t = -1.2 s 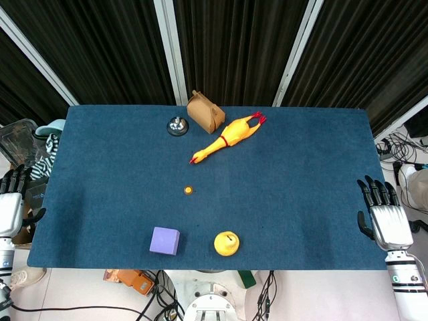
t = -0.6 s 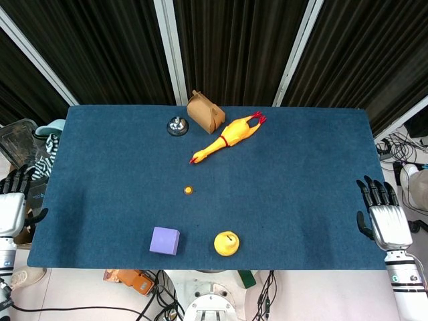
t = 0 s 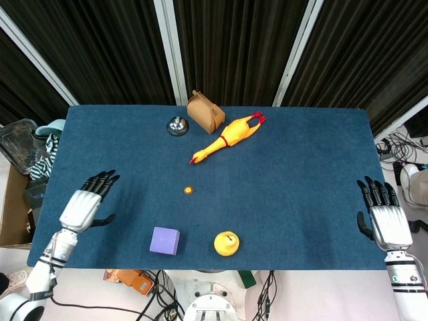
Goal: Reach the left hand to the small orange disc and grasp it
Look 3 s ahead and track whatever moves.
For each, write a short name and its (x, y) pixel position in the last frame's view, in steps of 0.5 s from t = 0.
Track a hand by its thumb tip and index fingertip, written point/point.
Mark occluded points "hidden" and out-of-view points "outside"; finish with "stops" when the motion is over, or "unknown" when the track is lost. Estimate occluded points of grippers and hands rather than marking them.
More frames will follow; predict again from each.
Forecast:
left robot hand: (114, 215)/(120, 176) (155, 211)/(167, 179) (173, 205)/(184, 181) (179, 201)/(189, 181) (183, 199)/(193, 183) (184, 197)/(190, 186) (185, 197)/(189, 187)

